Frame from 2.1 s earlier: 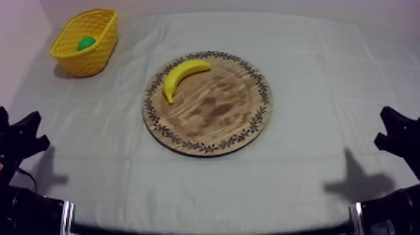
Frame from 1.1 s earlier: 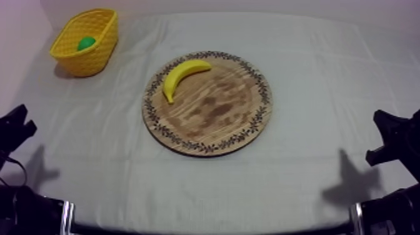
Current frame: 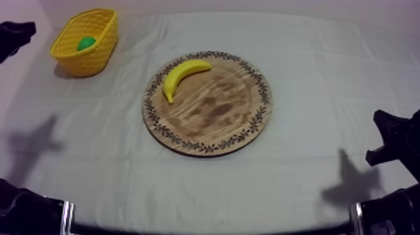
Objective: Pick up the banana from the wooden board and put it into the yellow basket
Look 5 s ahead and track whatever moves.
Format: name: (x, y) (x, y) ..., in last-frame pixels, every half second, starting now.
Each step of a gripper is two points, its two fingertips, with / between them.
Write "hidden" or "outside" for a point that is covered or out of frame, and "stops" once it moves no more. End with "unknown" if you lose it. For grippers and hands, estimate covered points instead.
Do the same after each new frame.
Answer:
robot's left gripper: (31, 34)/(31, 34) (65, 4)/(65, 4) (107, 12)/(107, 12) (137, 36)/(137, 36) (158, 61)/(158, 61) (159, 59)/(159, 59) (140, 61)/(169, 77) (142, 77)/(171, 95) (156, 82)/(181, 97) (165, 75)/(186, 87) (170, 73)/(190, 83)

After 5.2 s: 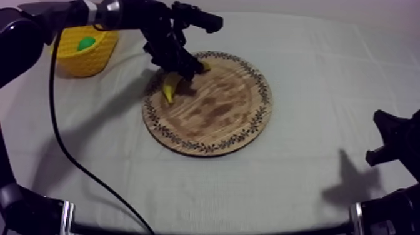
yellow banana: (182, 74) (183, 75) (184, 69) (163, 44) (114, 7) (83, 2) (83, 6) (82, 28) (89, 37) stops
robot's left gripper: (172, 74)/(191, 84) (175, 75)/(187, 81) (177, 70)/(188, 76) (161, 48)/(175, 53) (92, 11)/(107, 10) (69, 2)/outside (70, 11)/(82, 8) (67, 30)/(88, 25) (66, 32)/(80, 29) (61, 55)/(62, 55) (43, 89)/(43, 89)

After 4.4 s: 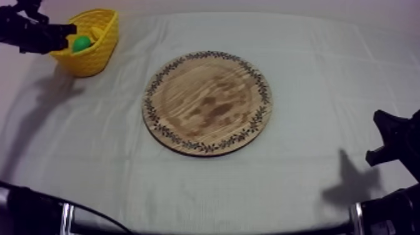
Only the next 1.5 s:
robot's left gripper: (63, 50)/(66, 50) (46, 81)/(46, 81) (37, 110)/(37, 110) (33, 117)/(33, 117)

